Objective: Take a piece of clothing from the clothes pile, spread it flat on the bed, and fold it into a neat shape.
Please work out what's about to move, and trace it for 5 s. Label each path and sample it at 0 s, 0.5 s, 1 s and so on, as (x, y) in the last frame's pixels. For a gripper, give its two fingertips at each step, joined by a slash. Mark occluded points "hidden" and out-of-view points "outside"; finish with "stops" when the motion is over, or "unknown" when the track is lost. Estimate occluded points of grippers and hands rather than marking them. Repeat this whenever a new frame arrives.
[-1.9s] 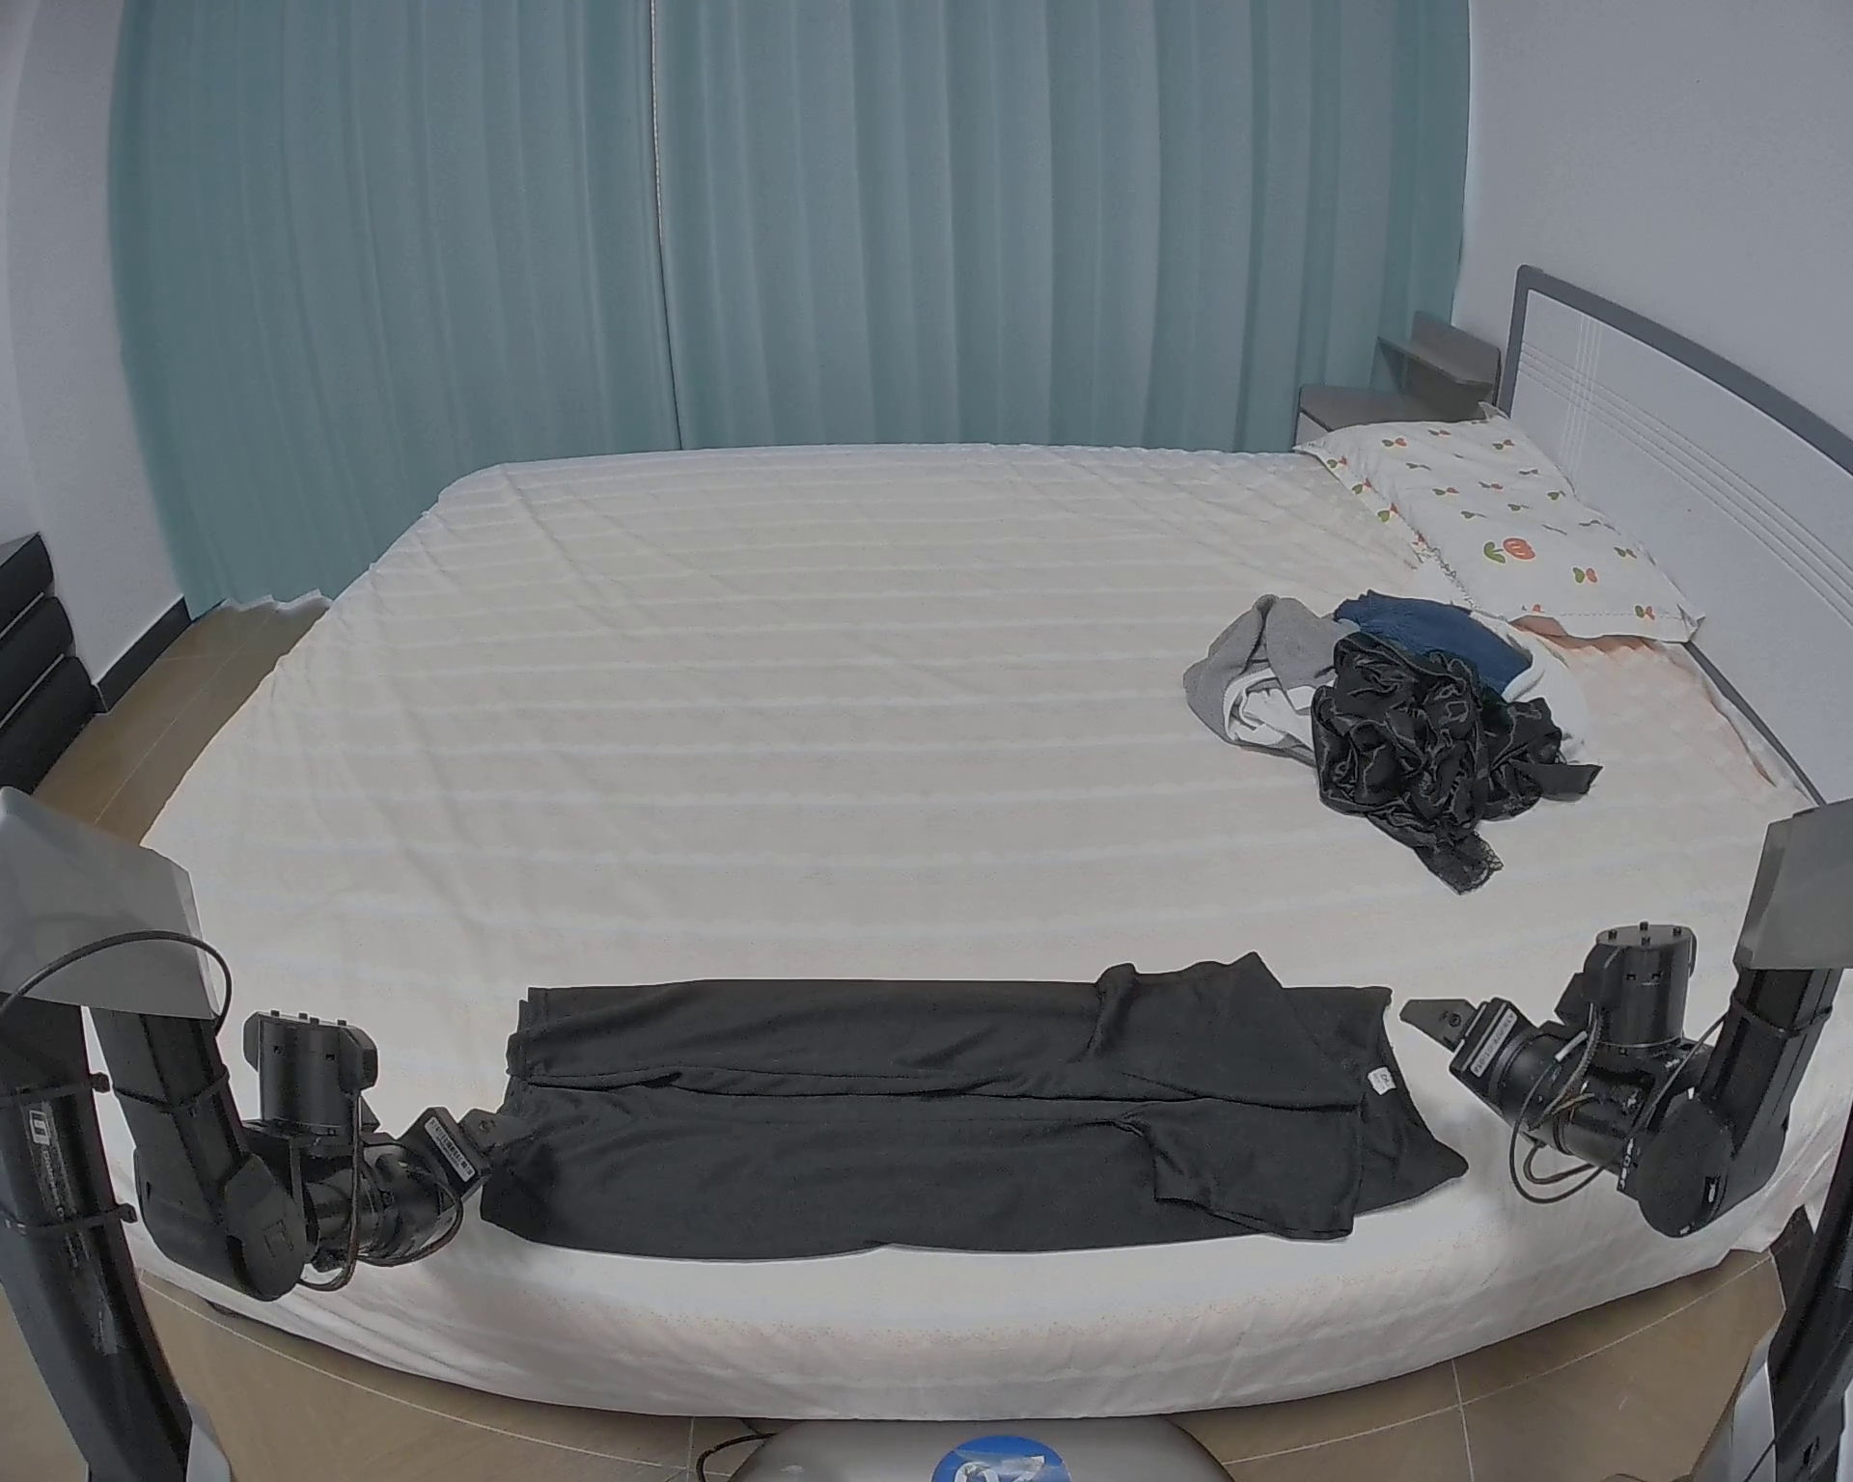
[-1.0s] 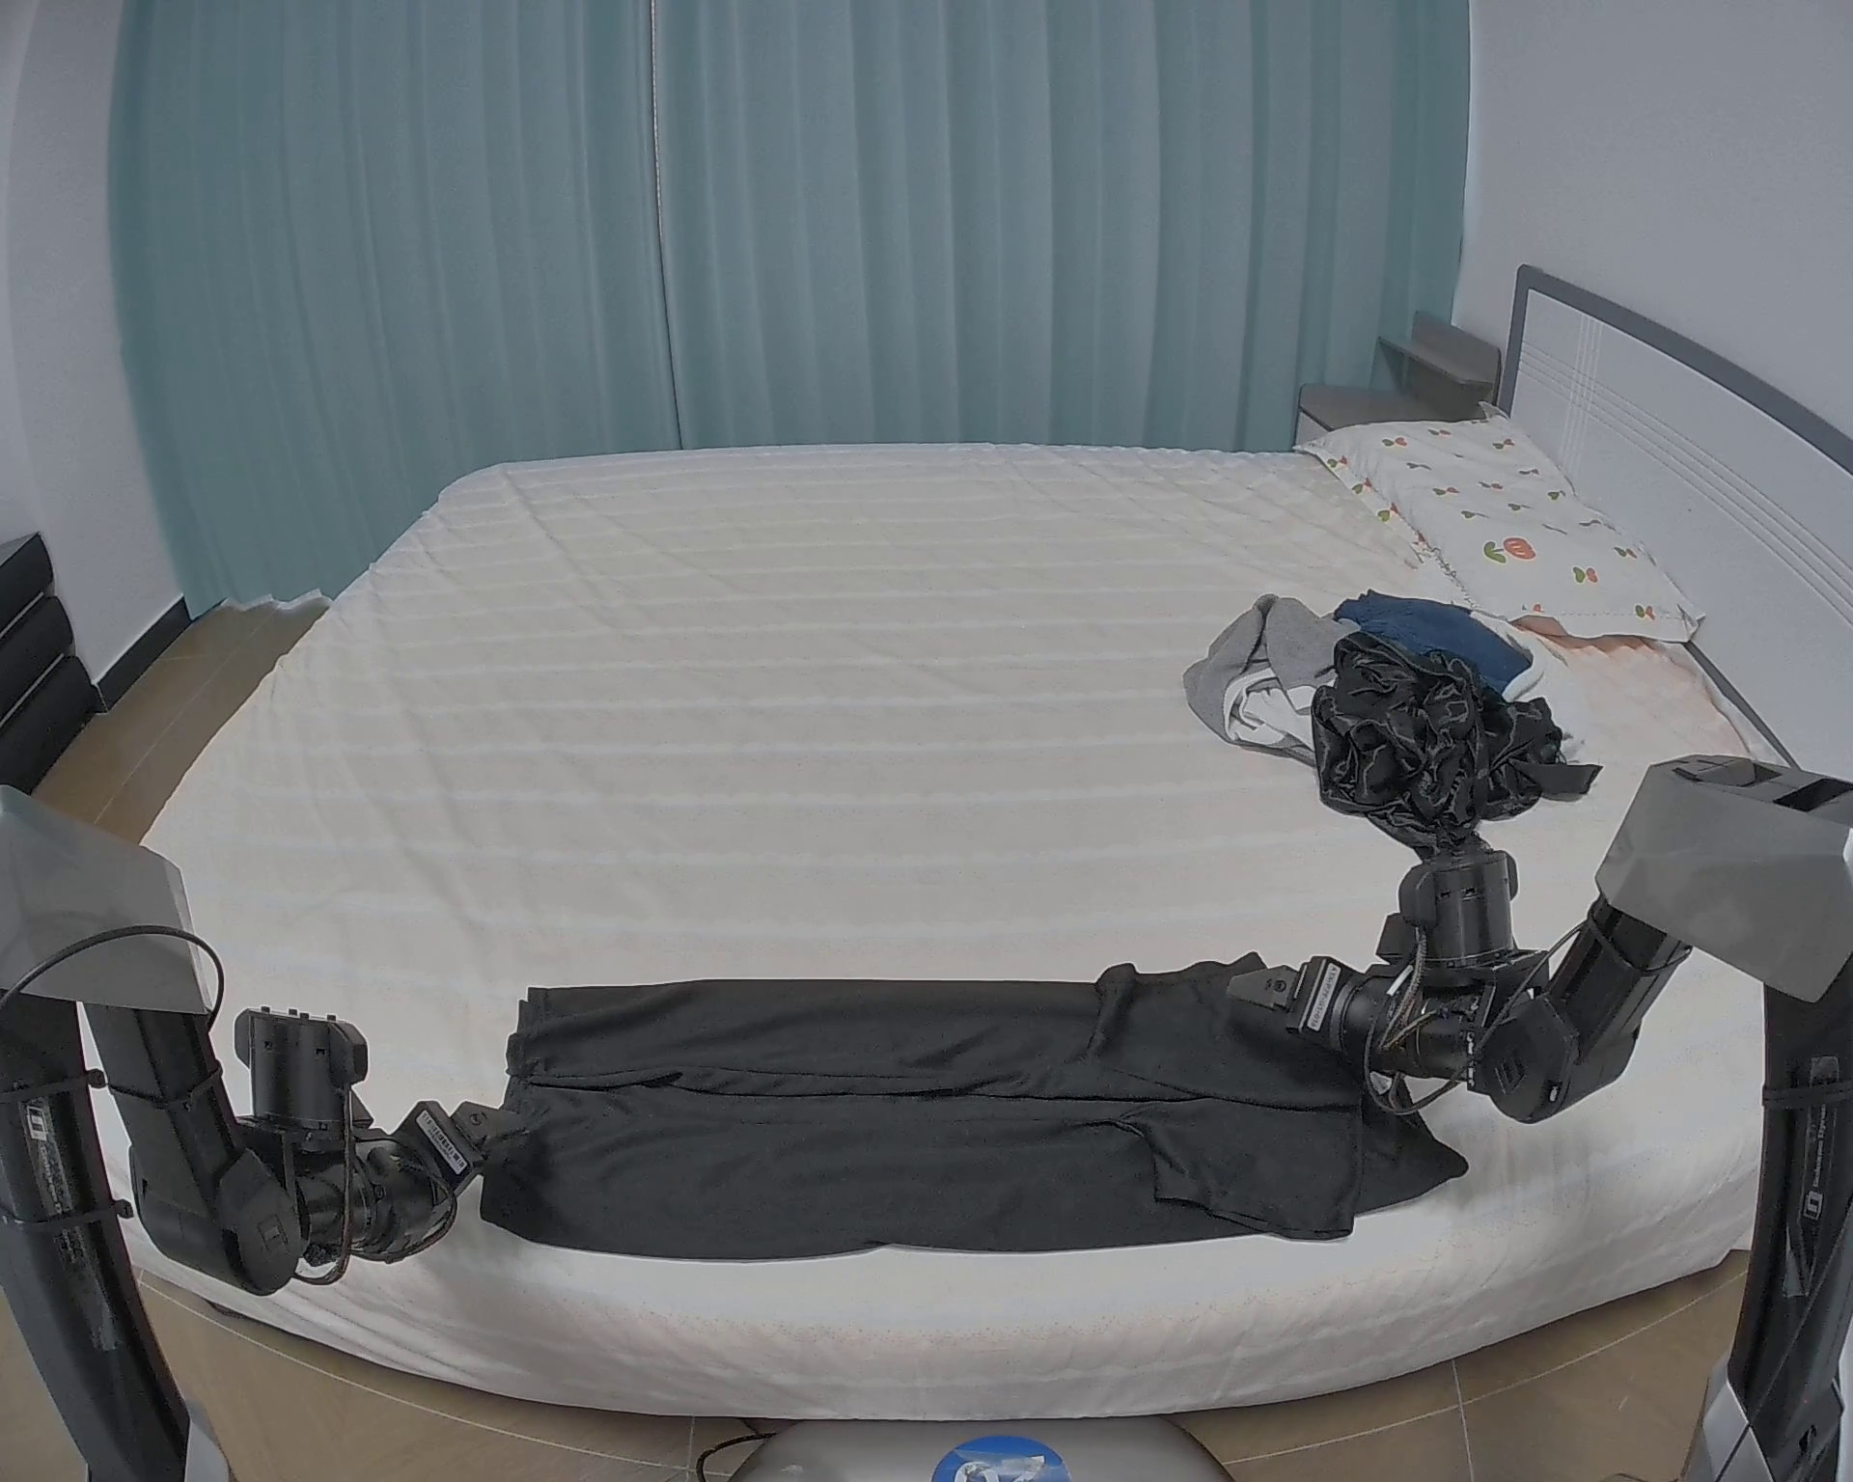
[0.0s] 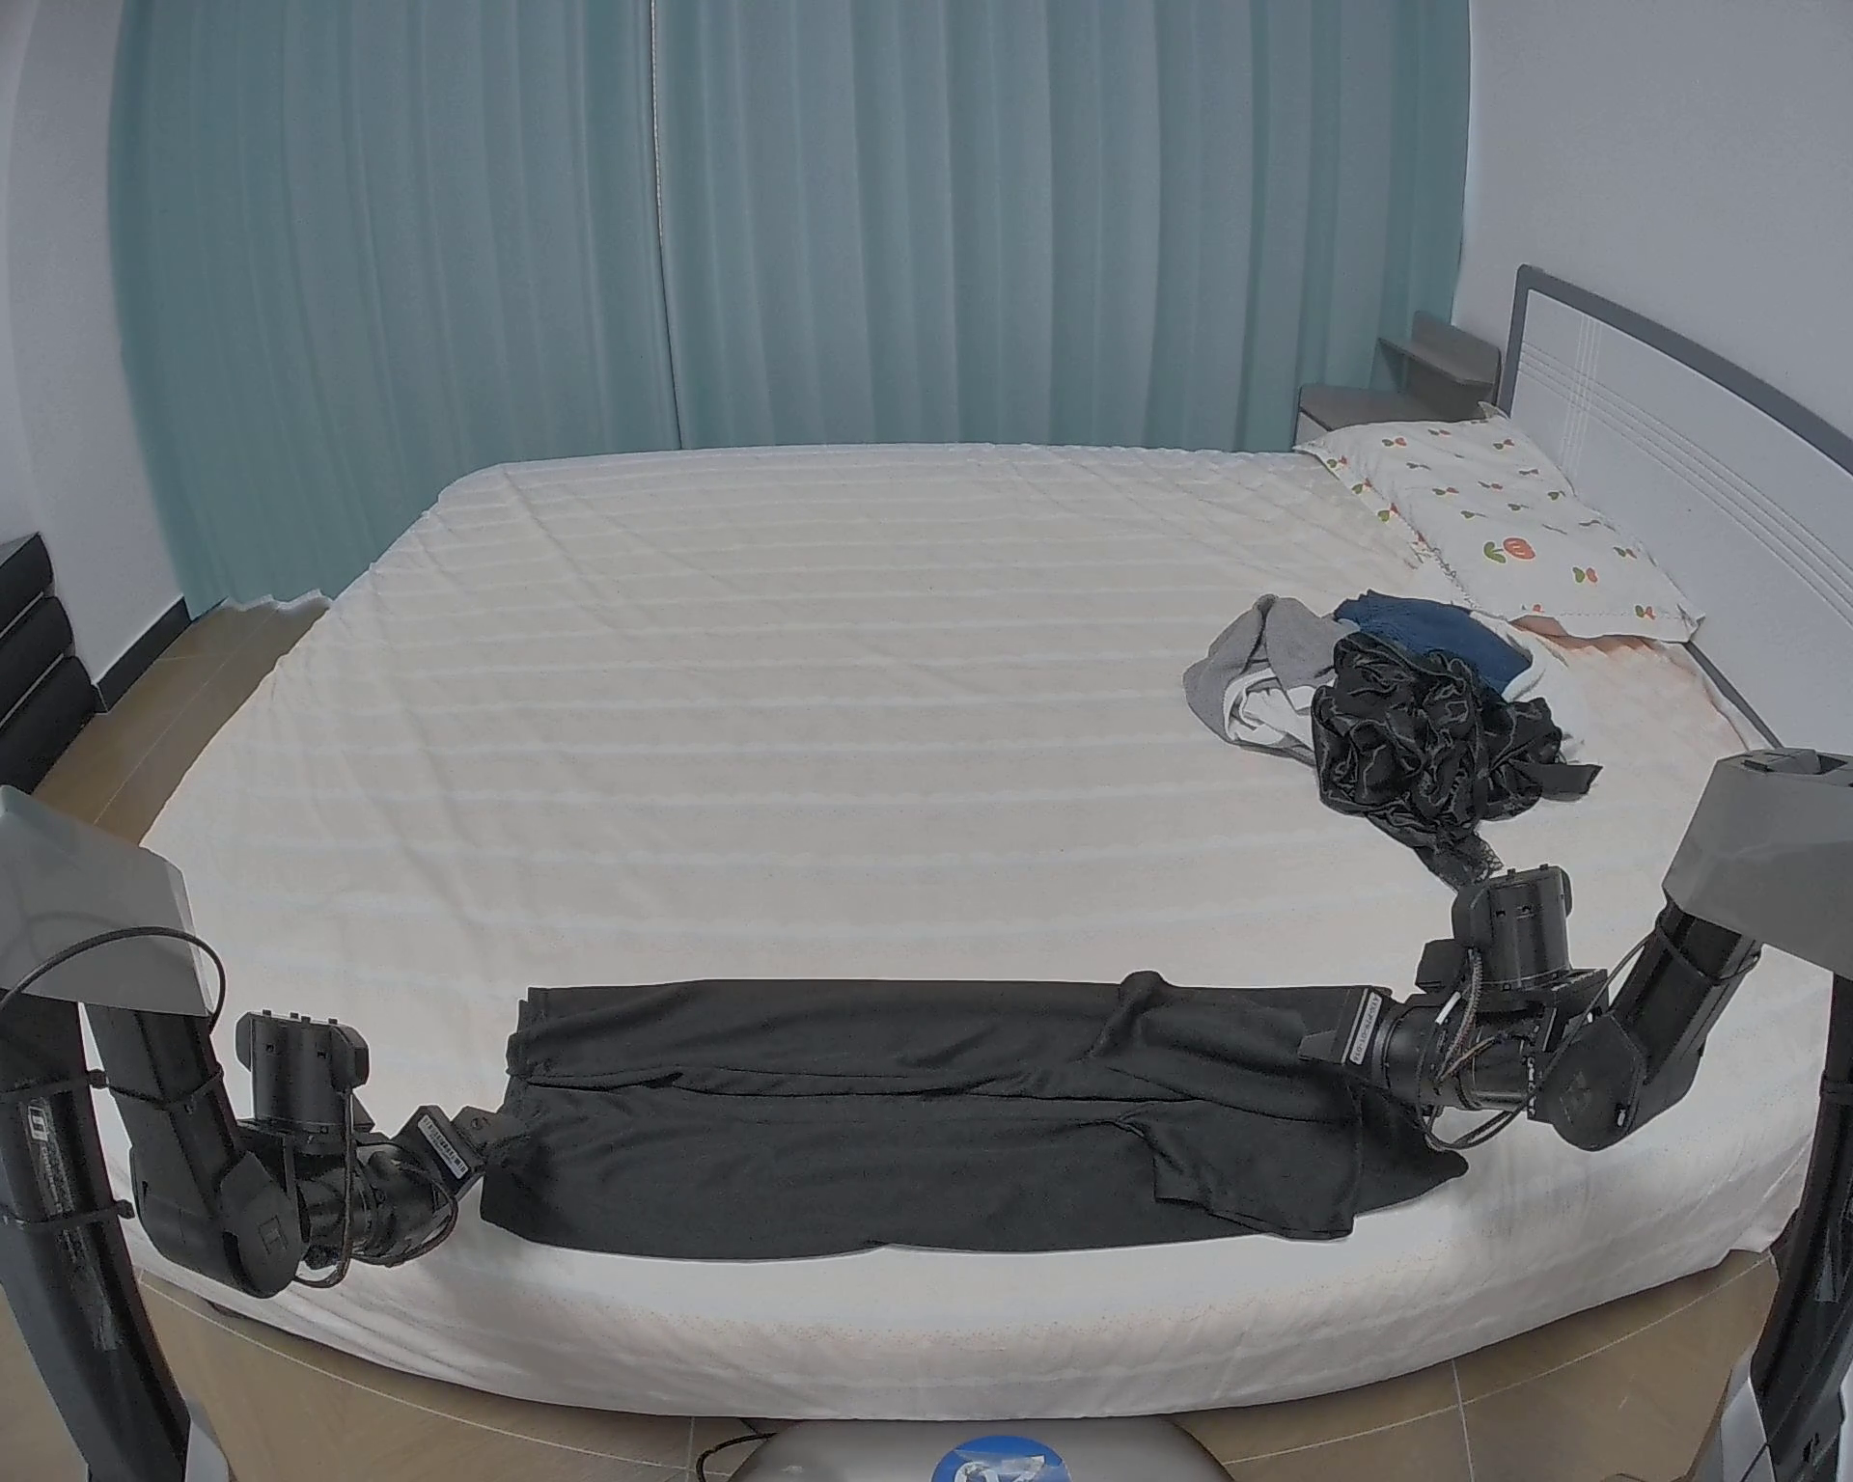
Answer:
black T-shirt: (955, 1117) (953, 1117) (953, 1117) (953, 1117) (953, 1117) (953, 1117) (953, 1117) (953, 1117) (953, 1116) (955, 1105) (954, 1074)
robot's left gripper: (447, 1211)/(521, 1130) (447, 1211)/(521, 1130) (447, 1212)/(521, 1131) (447, 1211)/(521, 1130) (448, 1210)/(521, 1129) (431, 1181)/(500, 1095) (446, 1087)/(517, 996) (502, 1065)/(585, 989) (528, 1019)/(532, 1015) (511, 980)/(516, 976) (509, 880)/(514, 875)
robot's right gripper: (1309, 1038)/(1314, 1041) (1333, 1071)/(1337, 1073) (1312, 1034)/(1390, 1094) (1258, 1042)/(1339, 1137) (1230, 1031)/(1307, 1128) (1284, 1079)/(1289, 1085) (1289, 1010)/(1295, 1015) (1292, 989)/(1297, 994) (1294, 987)/(1299, 992) (1309, 939)/(1314, 944) (1296, 848)/(1301, 853)

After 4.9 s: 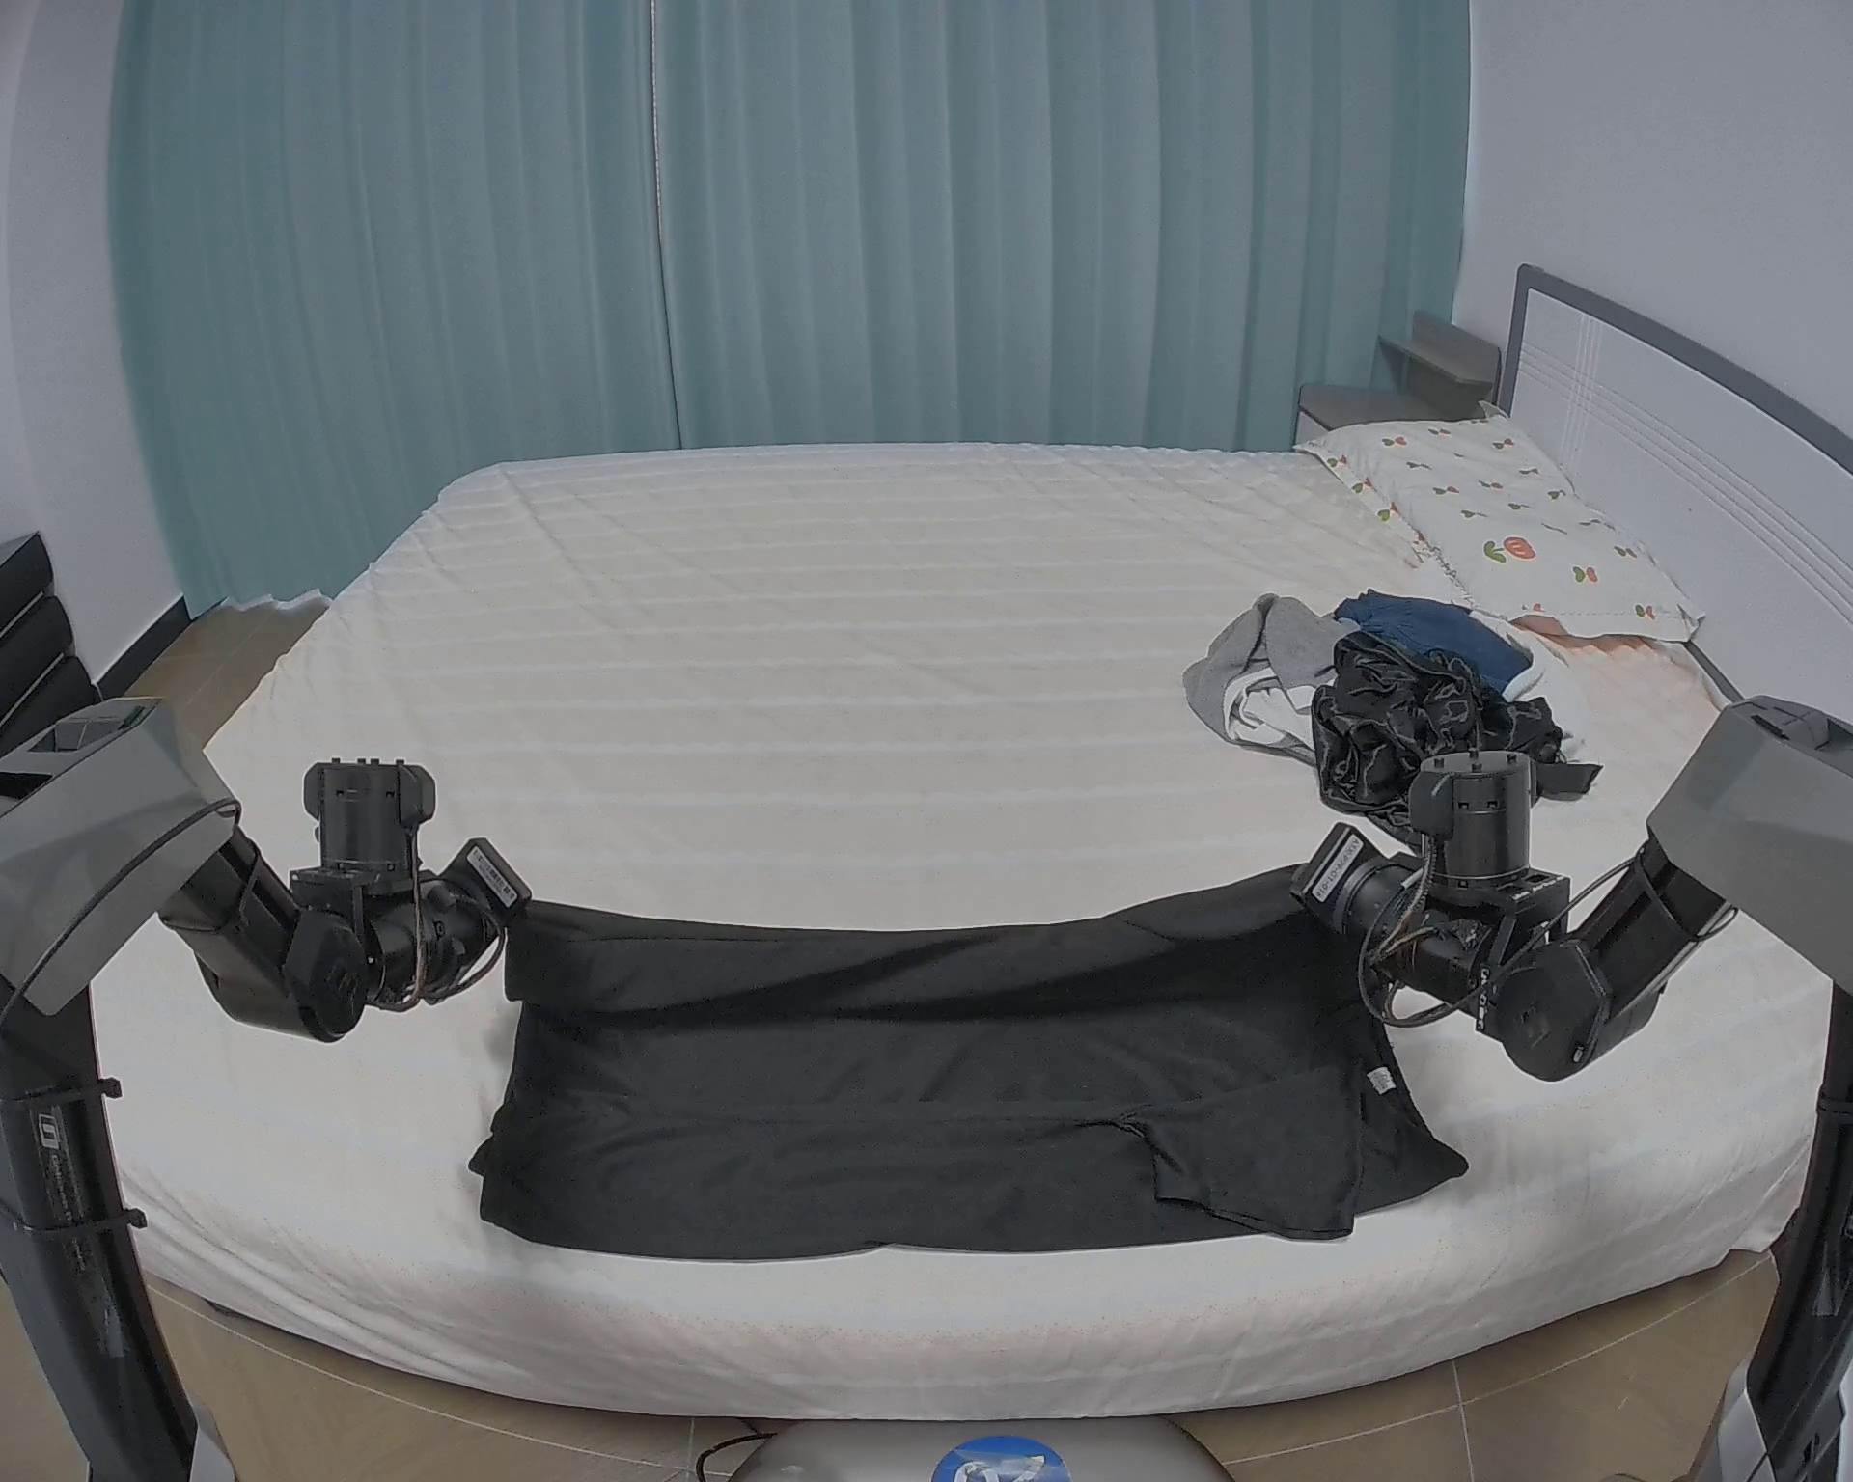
black T-shirt: (955, 1080) (950, 1054) (953, 1109) (955, 1120) (955, 1120) (955, 1120) (955, 1120) (955, 1114) (956, 1117) (958, 1129) (961, 1173)
robot's left gripper: (511, 896)/(515, 891) (499, 866)/(503, 861) (495, 963)/(499, 959) (511, 1053)/(516, 1049) (439, 1047)/(524, 970) (497, 1009)/(577, 935) (548, 996)/(554, 990) (535, 981)/(540, 976) (499, 1022)/(565, 942) (479, 1007)/(540, 915) (502, 1052)/(586, 995)
robot's right gripper: (1300, 860)/(1305, 865) (1308, 831)/(1312, 835) (1315, 974)/(1320, 977) (1311, 1073)/(1321, 1076) (1330, 986)/(1416, 1038) (1318, 942)/(1393, 999) (1314, 956)/(1366, 1000) (1362, 954)/(1366, 958) (1343, 915)/(1399, 988) (1367, 920)/(1418, 999) (1363, 926)/(1414, 1004)

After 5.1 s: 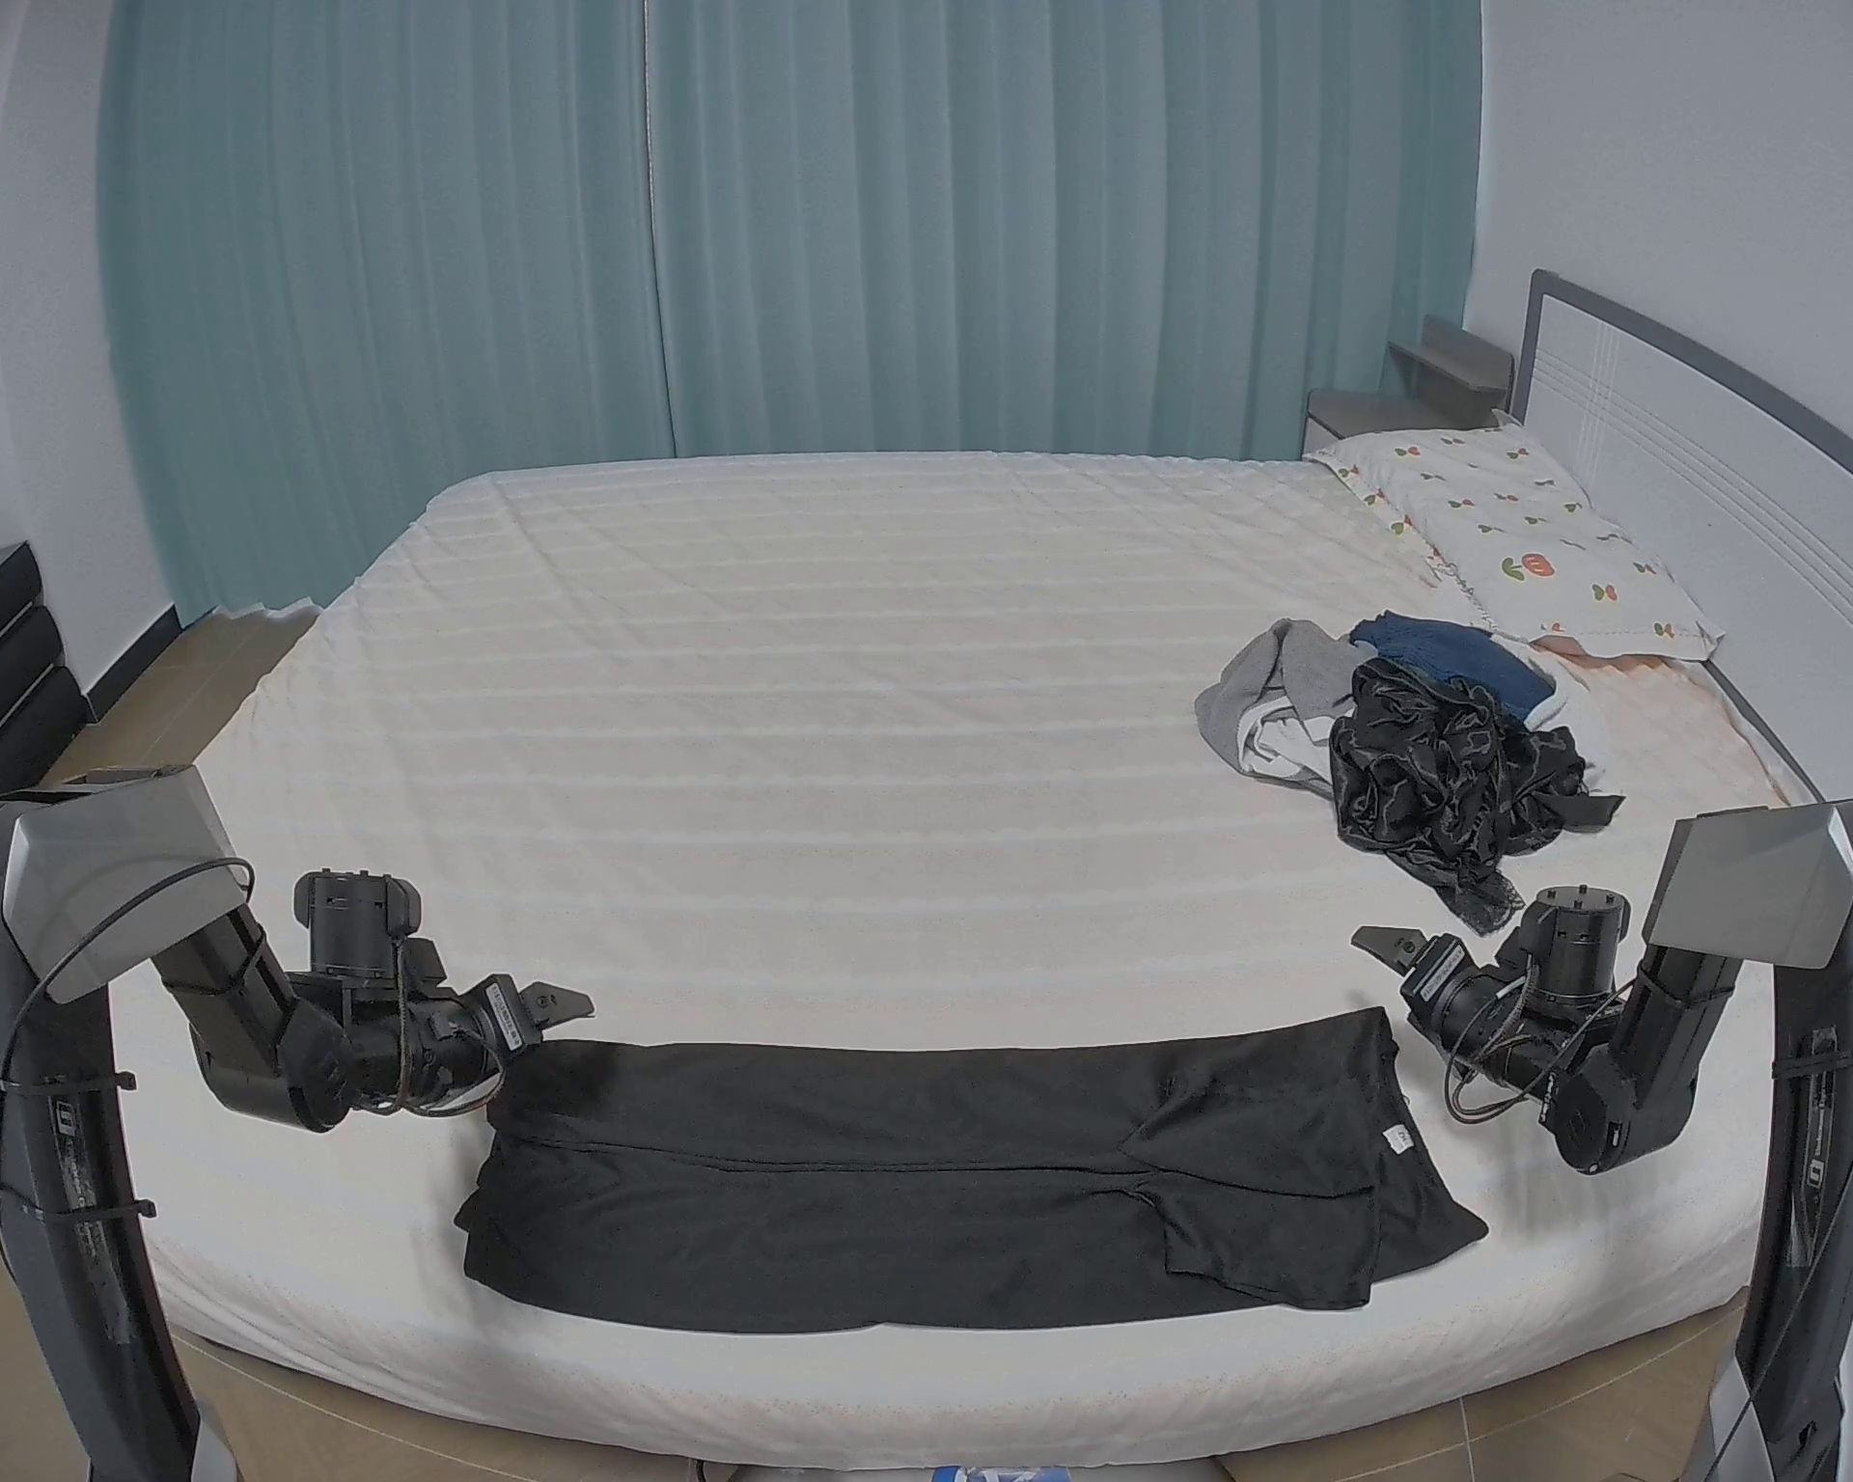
black T-shirt: (961, 1184) (961, 1184) (961, 1184) (960, 1181) (959, 1177) (956, 1163) (949, 1134) (910, 1127) (862, 1128) (789, 1127) (725, 1131)
robot's left gripper: (501, 1063)/(588, 1013) (501, 1105)/(596, 1075) (512, 1126)/(605, 1114) (541, 1114)/(548, 1113) (529, 1107)/(537, 1105) (535, 1070)/(542, 1067) (563, 1027)/(570, 1023) (589, 1016)/(598, 1012) (694, 988)/(704, 984) (799, 974)/(810, 970) (859, 983)/(873, 977)

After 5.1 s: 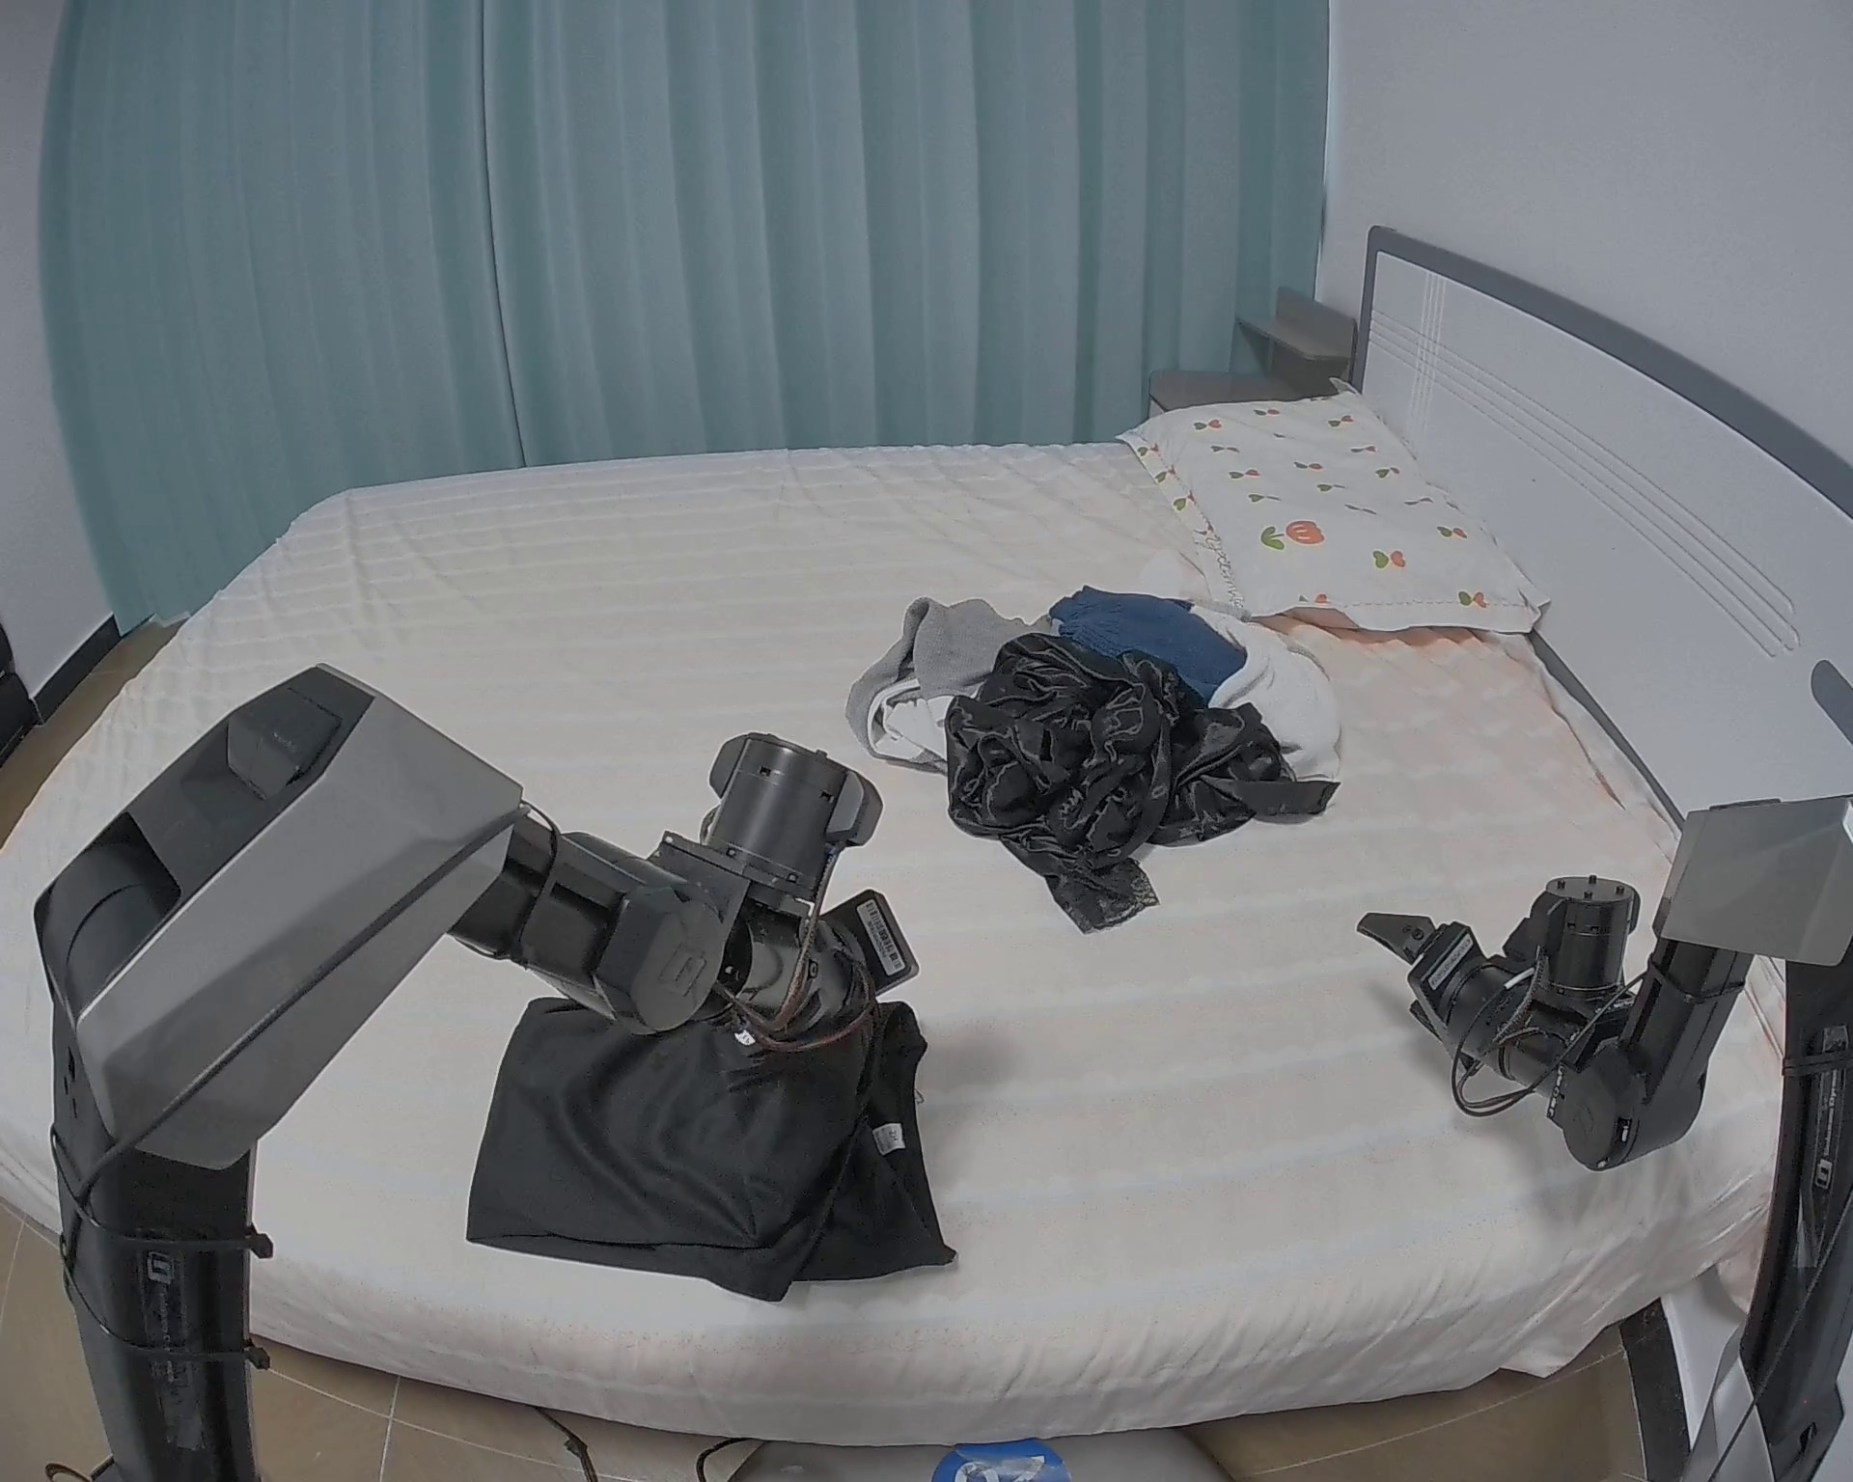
black T-shirt: (712, 1132) (715, 1137) (731, 1141) (796, 1143) (939, 1146) (1022, 1154) (1063, 1162) stops
robot's left gripper: (851, 991)/(887, 971) (780, 1043)/(902, 963) (667, 1052)/(751, 943) (589, 1085)/(654, 970) (577, 1099)/(638, 984) (574, 1102)/(636, 988) (576, 1109)/(639, 997) (577, 1111)/(641, 999) (578, 1111)/(642, 999) (581, 1117)/(645, 1006) (583, 1123)/(647, 1013)
robot's right gripper: (1372, 914)/(1420, 996) (1371, 917)/(1419, 999) (1356, 931)/(1407, 1011) (1315, 942)/(1385, 1007) (1176, 1023)/(1290, 1042) (1151, 1026)/(1281, 1026) (1236, 1107)/(1364, 1093) (1336, 1147)/(1459, 1135) (1313, 1038)/(1427, 1042) (1174, 996)/(1266, 1053) (1127, 1002)/(1220, 1059)

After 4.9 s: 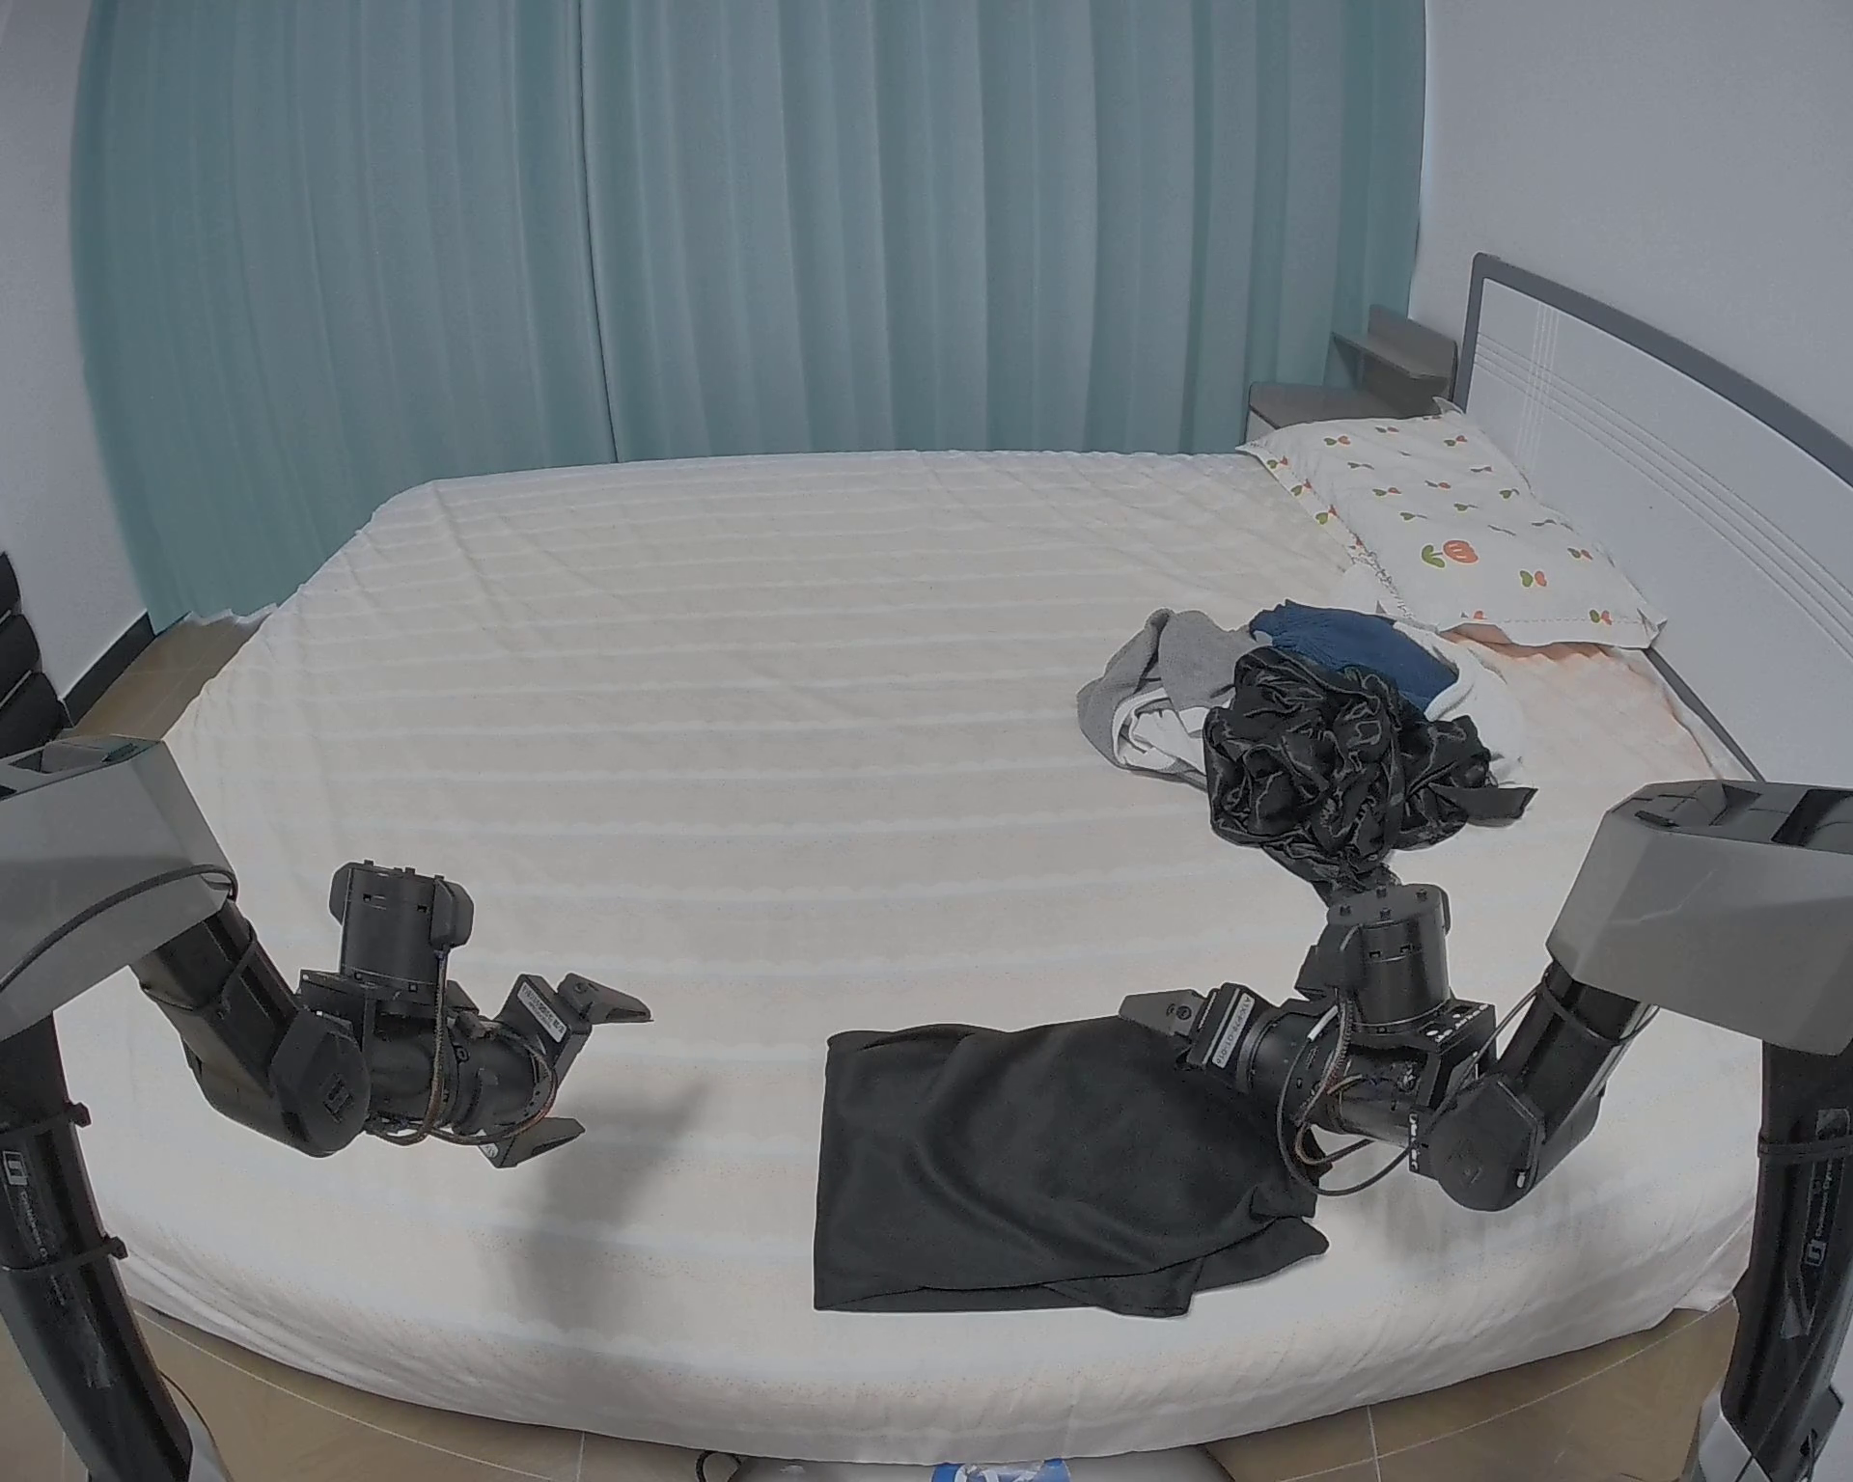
black T-shirt: (1065, 1164) (1066, 1162) (1069, 1157) (1072, 1154) (1073, 1153) (1074, 1152) (1074, 1149) (1063, 1094) stops
robot's right gripper: (1130, 996)/(1224, 1054) (1112, 985)/(1202, 1044) (1189, 918)/(1262, 991) (1206, 926)/(1283, 987) (1234, 985)/(1238, 988) (1267, 984)/(1272, 988) (1258, 983)/(1342, 1035) (1249, 1052)/(1331, 1092) (1293, 1098)/(1297, 1100) (1311, 1120)/(1316, 1122) (1285, 1089)/(1365, 1124)

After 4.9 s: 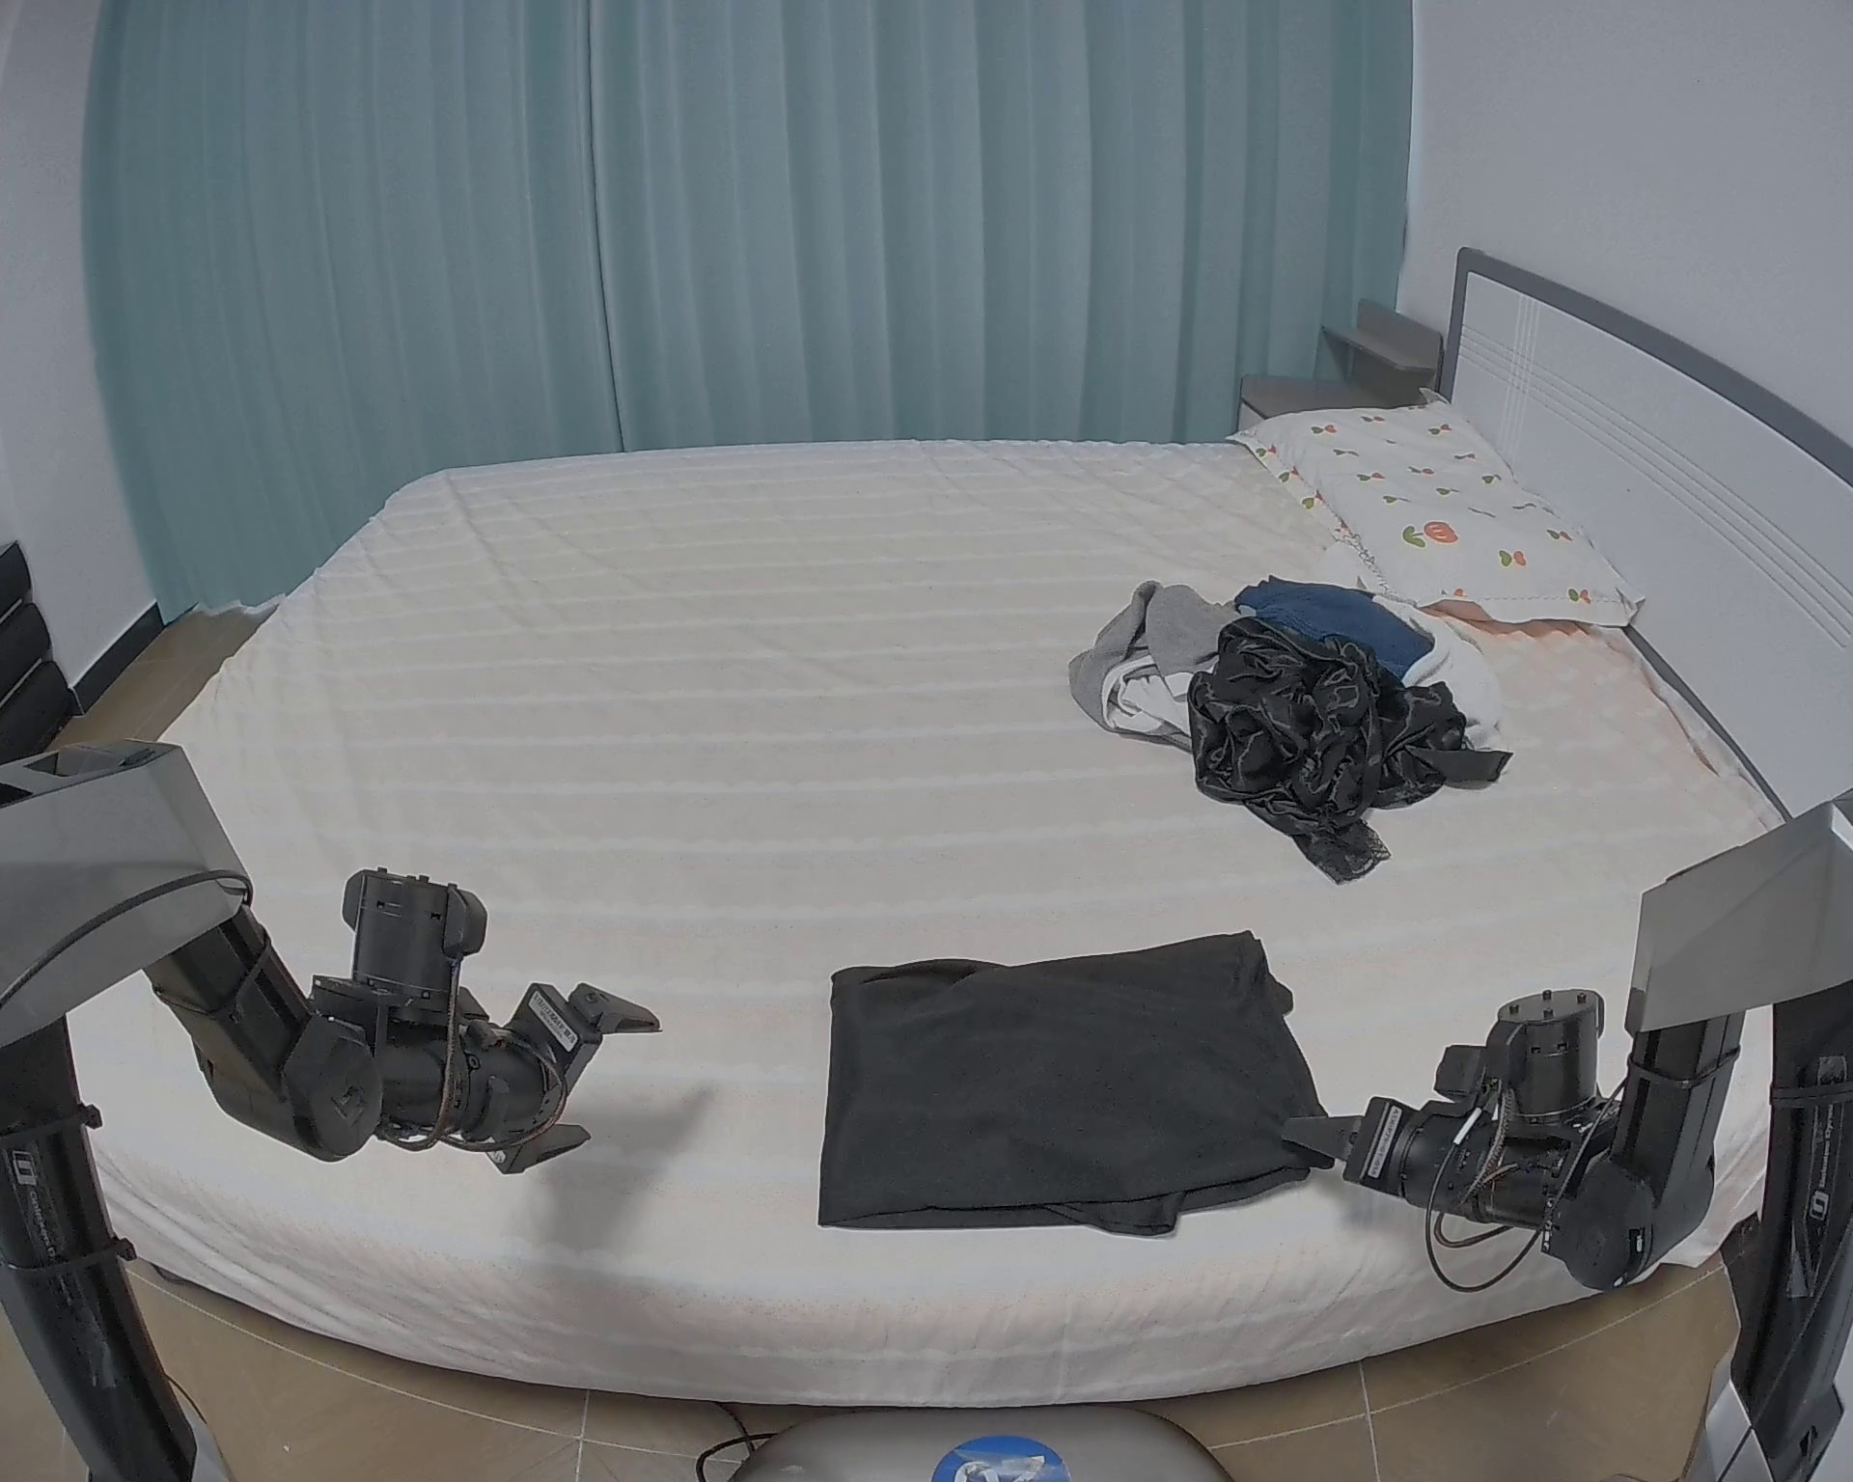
black T-shirt: (1065, 1088) (1068, 1090) (1071, 1091) (1075, 1111) (1079, 1131) stops
robot's right gripper: (1288, 1111)/(1351, 1136) (1273, 1001)/(1350, 1046) (1228, 963)/(1307, 1010) (1243, 968)/(1265, 981) (1271, 968)/(1275, 971) (1256, 946)/(1310, 991) (1271, 1042)/(1347, 1097) (1280, 1150)/(1337, 1171) (1323, 1176)/(1328, 1177) (1295, 1168)/(1358, 1190) (1351, 1043)/(1413, 1103)

